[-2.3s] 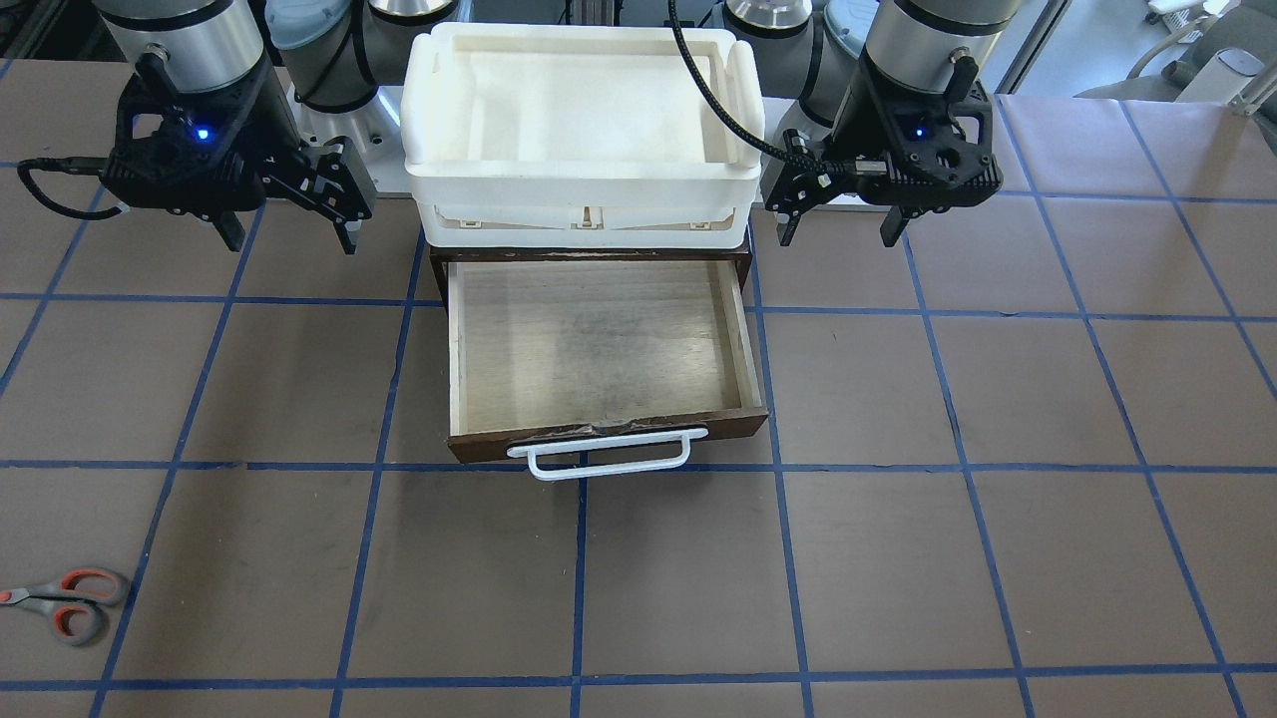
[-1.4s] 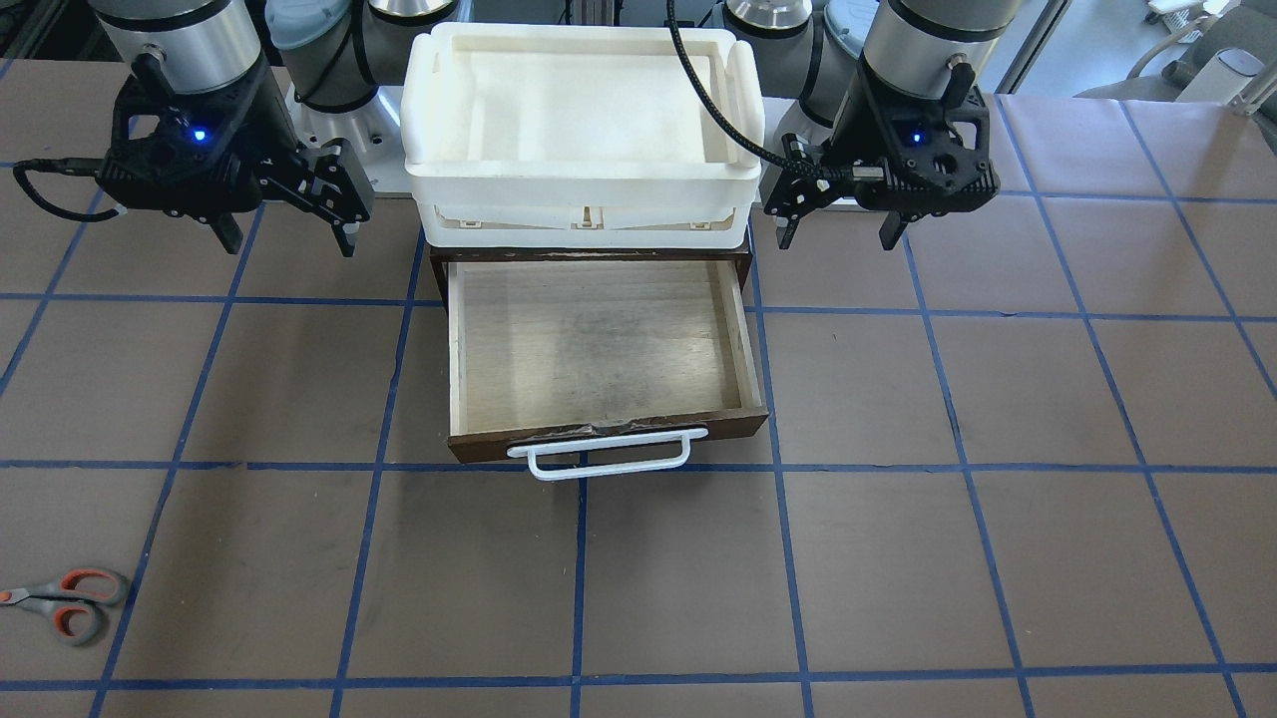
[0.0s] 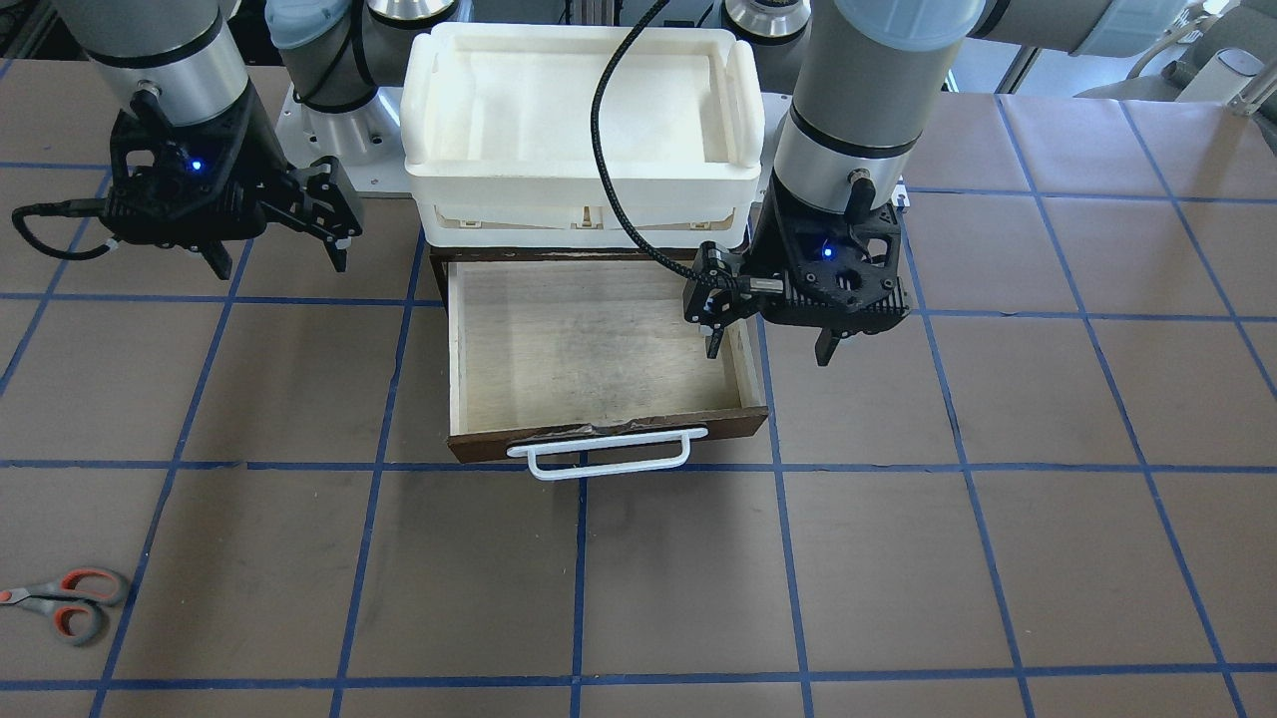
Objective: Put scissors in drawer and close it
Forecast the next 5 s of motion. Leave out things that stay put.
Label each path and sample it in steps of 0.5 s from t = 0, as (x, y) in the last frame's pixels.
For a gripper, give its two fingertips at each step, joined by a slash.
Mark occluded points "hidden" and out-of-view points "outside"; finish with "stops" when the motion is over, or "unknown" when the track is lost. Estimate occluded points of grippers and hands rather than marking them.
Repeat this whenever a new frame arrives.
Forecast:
robot's left gripper: (819, 348)/(718, 343) (828, 333)/(726, 331) (834, 297)/(734, 297) (840, 282)/(740, 285) (858, 273)/(757, 280) (868, 261)/(768, 266) (875, 242)/(775, 247) (879, 242)/(780, 248) (879, 245)/(780, 250) stops
robot's right gripper: (360, 253)/(265, 262) (260, 311)/(171, 357) (194, 382)/(123, 447) (170, 433)/(120, 504) (152, 445)/(113, 514) (137, 456)/(108, 527) (128, 478)/(103, 548) (137, 486)/(116, 555) (143, 487)/(125, 556) (145, 489)/(129, 555) (145, 499)/(135, 542)

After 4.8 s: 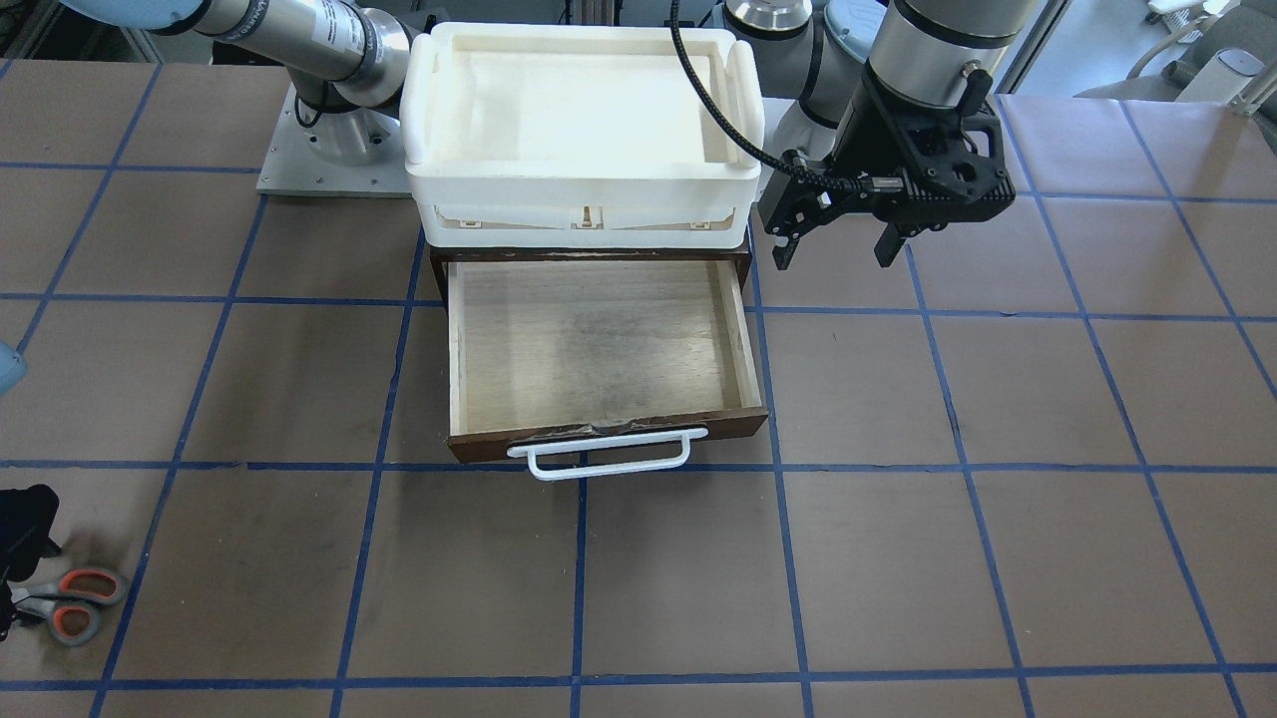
orange and grey scissors: (28, 598) (28, 586) (16, 576) (63, 550) (122, 520) (194, 486) (378, 415) (532, 359) (556, 360) (581, 360) (600, 364)
robot's right gripper: (146, 491)/(132, 551) (141, 508)/(135, 534) (123, 515)/(120, 526) (110, 518)/(107, 528) (130, 508)/(127, 519) (241, 458)/(237, 470) (413, 382)/(408, 394) (557, 320)/(553, 330) (611, 296)/(608, 305) (613, 316)/(611, 326) (615, 331)/(614, 341)

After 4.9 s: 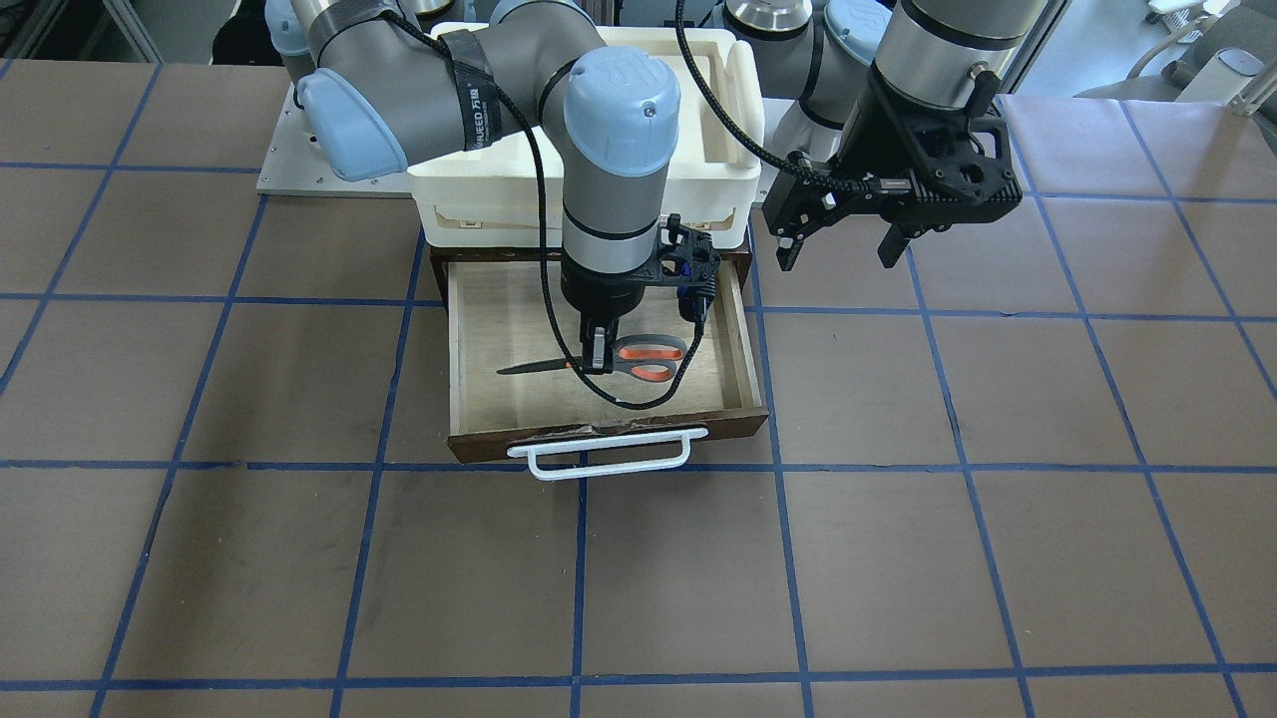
orange and grey scissors: (601, 361) (600, 376) (599, 392) stops
robot's left gripper: (890, 248)/(793, 255) (890, 249)/(792, 256) (891, 249)/(793, 256) (891, 248)/(793, 255) (894, 252)/(795, 260) (868, 308)/(772, 320) (800, 396)/(706, 403) (737, 465)/(648, 468) (685, 491)/(604, 493) (672, 491)/(596, 492) (666, 464)/(593, 468)
robot's right gripper: (613, 328)/(612, 338) (617, 341)/(615, 351) (620, 309)/(603, 358) (629, 289)/(567, 342) (537, 284)/(449, 310) (418, 274)/(325, 276) (404, 276)/(312, 271) (393, 278)/(302, 273) (383, 266)/(289, 260) stops

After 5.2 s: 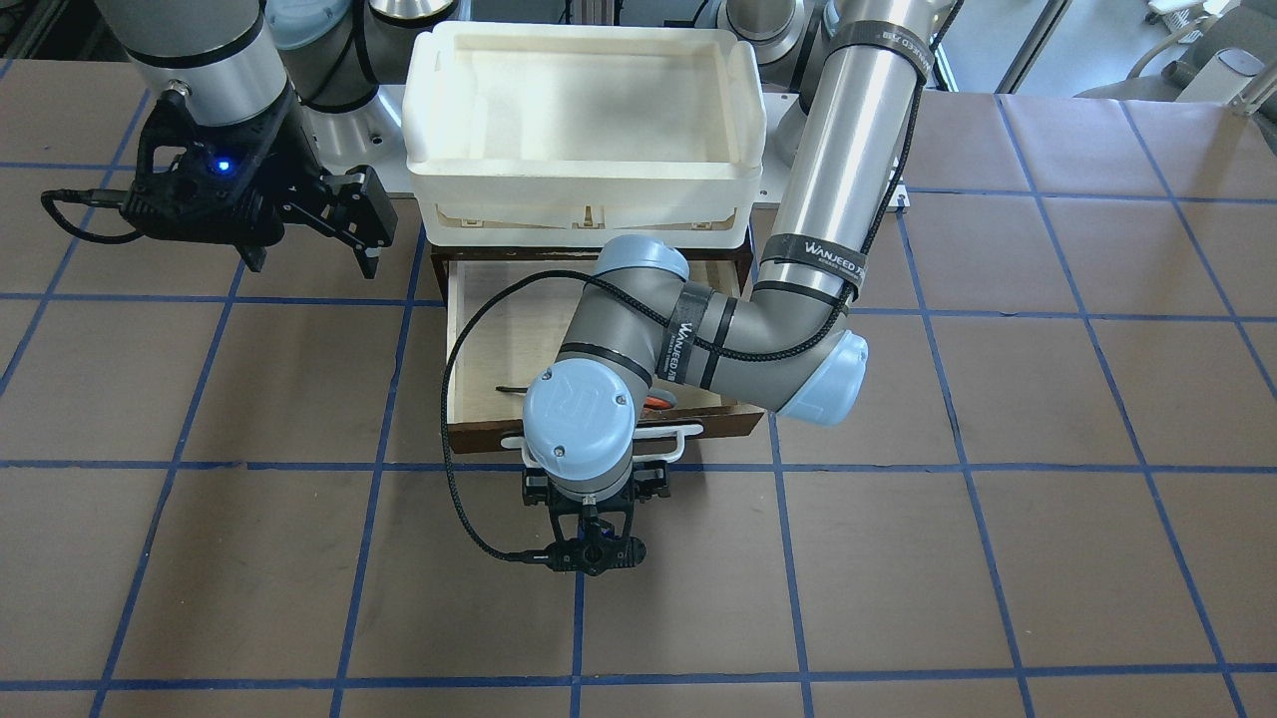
orange and grey scissors: (595, 397) (593, 380) (592, 363) (591, 344) (591, 323) hidden hidden hidden hidden hidden hidden
wooden drawer with white handle: (599, 353) (597, 336) (596, 319) (594, 301) (592, 277) (591, 258) (591, 243) stops
robot's left gripper: (662, 455)/(589, 459) (662, 433)/(588, 437) (666, 411)/(590, 415) (674, 377)/(598, 381) (679, 348)/(604, 352) (685, 317)/(611, 322) (687, 294)/(615, 299) (686, 287)/(613, 291) (694, 317)/(616, 322) (723, 296)/(632, 303) (764, 226)/(667, 236)

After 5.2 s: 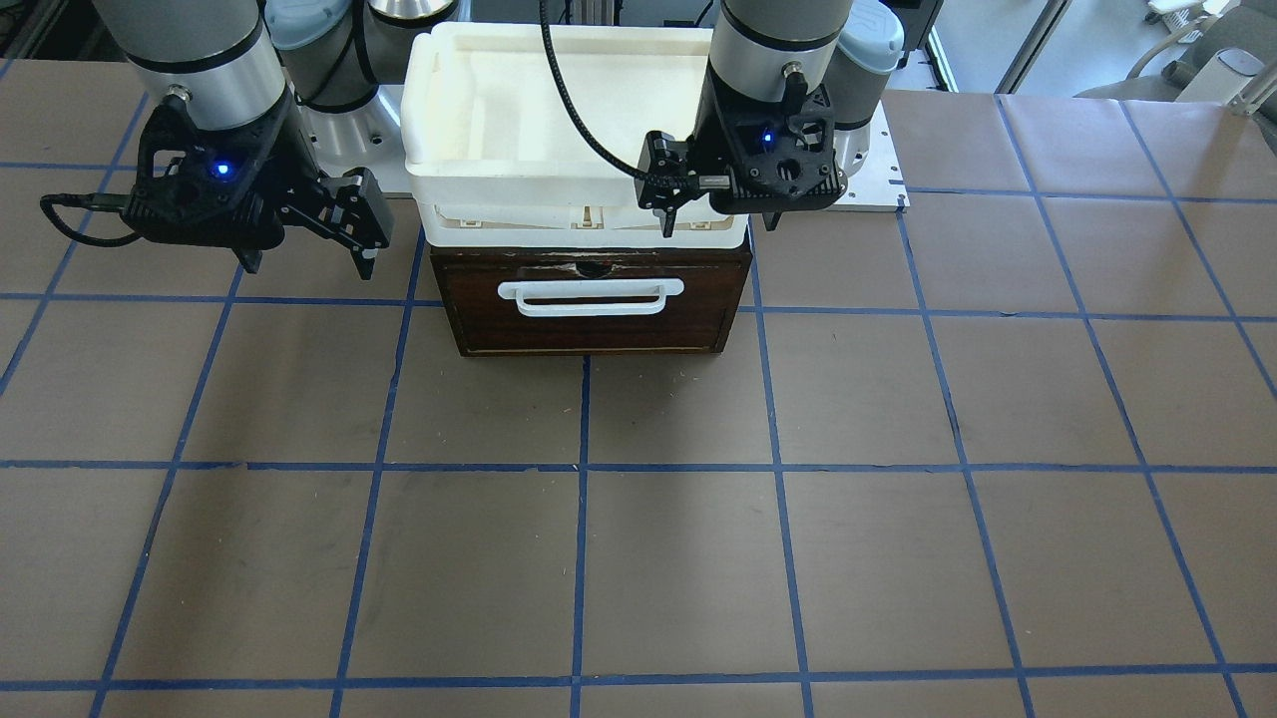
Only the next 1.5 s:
robot's left gripper: (775, 209)/(679, 219) (856, 217)/(756, 223) (881, 221)/(779, 224) (881, 221)/(780, 224)

